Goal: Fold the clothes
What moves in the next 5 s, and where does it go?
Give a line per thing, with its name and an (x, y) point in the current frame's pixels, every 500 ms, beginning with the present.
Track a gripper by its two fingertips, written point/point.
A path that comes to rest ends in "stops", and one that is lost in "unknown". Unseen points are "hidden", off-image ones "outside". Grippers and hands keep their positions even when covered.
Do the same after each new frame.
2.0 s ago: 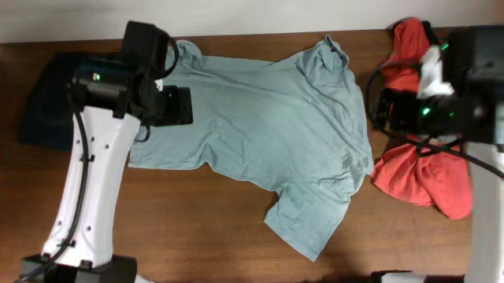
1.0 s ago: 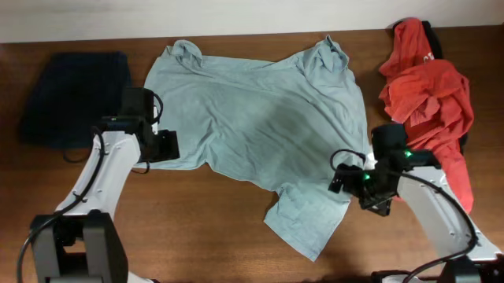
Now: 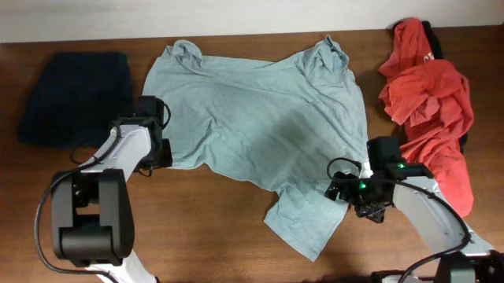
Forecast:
light teal t-shirt: (268, 128) (268, 128) (268, 128) (268, 128) (268, 128) (268, 130) (270, 133) (275, 136) (275, 134) stops
robot's left gripper: (139, 167)/(159, 163) (136, 163)/(153, 160) (147, 161)/(147, 161) (146, 161)/(146, 161) (146, 161)/(146, 161) (147, 163)/(147, 163) (148, 171)/(148, 171) (145, 180)/(145, 180) (136, 171)/(136, 171) (134, 173)/(134, 173) (134, 153)/(134, 153)
robot's right gripper: (326, 195)/(357, 211) (326, 194)/(357, 210) (329, 199)/(356, 214) (338, 196)/(360, 208) (342, 196)/(353, 202) (348, 201)/(348, 202) (381, 180)/(382, 180) (393, 185)/(393, 185) (393, 179)/(393, 179) (402, 176)/(403, 176) (404, 161)/(404, 161)

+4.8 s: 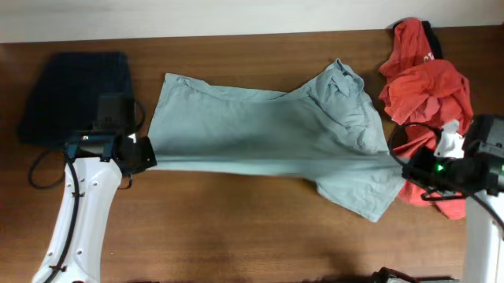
robot's left gripper: (134, 162)/(134, 162) (137, 147)/(137, 147) (140, 152)/(140, 152) (132, 167)/(132, 167) (136, 175)/(136, 175) (146, 163)/(146, 163) (154, 143)/(154, 143) (157, 135)/(157, 135) (167, 131)/(167, 131) (160, 128)/(160, 128) (158, 125)/(158, 125)
robot's right gripper: (405, 167)/(405, 167) (394, 152)/(394, 152) (390, 159)/(391, 160) (397, 174)/(397, 174) (400, 183)/(401, 183) (387, 167)/(388, 167) (384, 149)/(384, 149) (379, 139)/(379, 139) (373, 130)/(374, 130) (375, 128)/(376, 128) (359, 130)/(388, 139)

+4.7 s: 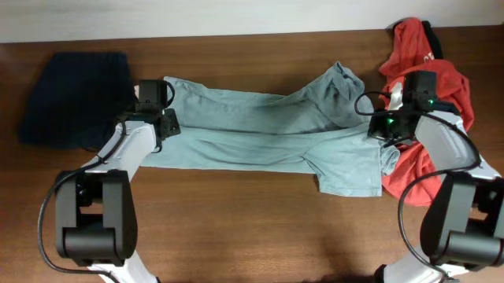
robot's left gripper: (158, 126)/(158, 126) (157, 126)/(157, 126) (157, 127)/(158, 126) (156, 127)/(158, 126) (156, 127)/(158, 126) (156, 127)/(158, 127) (156, 127)/(158, 127) (145, 131)/(170, 124) (133, 97)/(168, 91) (145, 72)/(176, 71) (155, 74)/(180, 75)
robot's right gripper: (374, 131)/(374, 131) (361, 130)/(391, 140) (344, 157)/(369, 163) (330, 186)/(349, 189) (341, 186)/(341, 186) (343, 155)/(343, 155) (344, 141)/(344, 141) (333, 147)/(362, 149) (344, 80)/(378, 82) (337, 74)/(369, 75) (334, 78)/(366, 79)

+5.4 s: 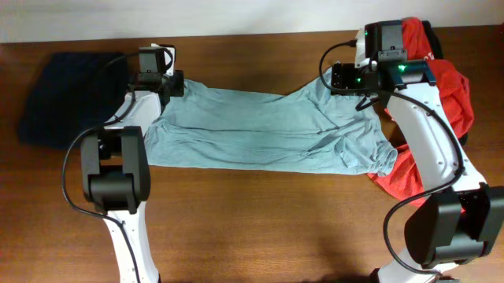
robot's left gripper: (162, 78)/(179, 78) (166, 78)/(177, 78) (171, 79)/(171, 79) (163, 64)/(163, 64) (163, 73)/(163, 73) (162, 73)/(162, 73) (162, 73)/(162, 73) (162, 73)/(162, 73) (162, 70)/(162, 70) (143, 67)/(143, 67) (145, 80)/(145, 80)
robot's right gripper: (334, 80)/(366, 81) (334, 82)/(366, 82) (333, 82)/(366, 82) (333, 66)/(366, 67) (341, 61)/(369, 63) (332, 65)/(355, 66) (332, 63)/(352, 65) (341, 67)/(342, 67) (365, 46)/(365, 46) (395, 67)/(395, 67) (384, 84)/(384, 84)

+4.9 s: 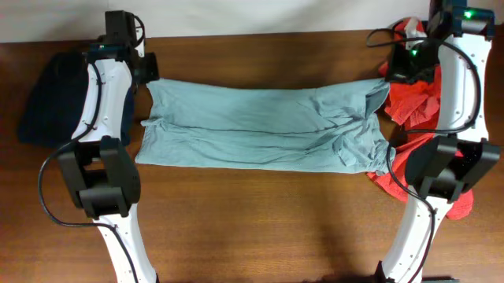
light teal t-shirt: (269, 127) (270, 132) (271, 136) (271, 137) (271, 137) (271, 137) (271, 137) (271, 137) (268, 138) stops
robot's left gripper: (144, 75)/(144, 75) (146, 95)/(146, 95) (148, 110)/(148, 110) (139, 118)/(160, 116) (119, 91)/(152, 87) (135, 100)/(162, 98) (155, 118)/(155, 118) (156, 129)/(156, 129) (145, 133)/(168, 130) (137, 124)/(165, 121) (131, 121)/(157, 117)
robot's right gripper: (385, 80)/(385, 80) (383, 94)/(383, 94) (372, 122)/(372, 122) (362, 126)/(378, 131) (369, 90)/(395, 97) (348, 89)/(373, 93) stops

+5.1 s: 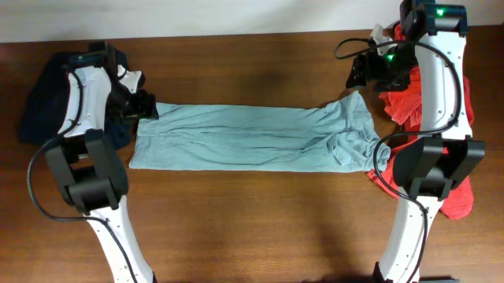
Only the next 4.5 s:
light teal t-shirt: (265, 138) (265, 138) (265, 138) (265, 138) (266, 137) (269, 137) (278, 137) (291, 138) (298, 138) (301, 139)
robot's left gripper: (134, 122)/(158, 119) (139, 129)/(158, 126) (140, 131)/(157, 129) (149, 131)/(149, 131) (157, 130)/(158, 130) (160, 108)/(161, 107) (194, 105)/(195, 105) (228, 111)/(229, 112) (250, 112)/(251, 113) (273, 121)/(274, 122)
robot's right gripper: (347, 86)/(372, 89) (347, 85)/(372, 89) (347, 85)/(372, 89) (347, 85)/(372, 89) (347, 85)/(372, 89) (347, 86)/(372, 89) (341, 86)/(367, 89) (342, 86)/(368, 89) (377, 75)/(400, 84) (380, 74)/(402, 84)

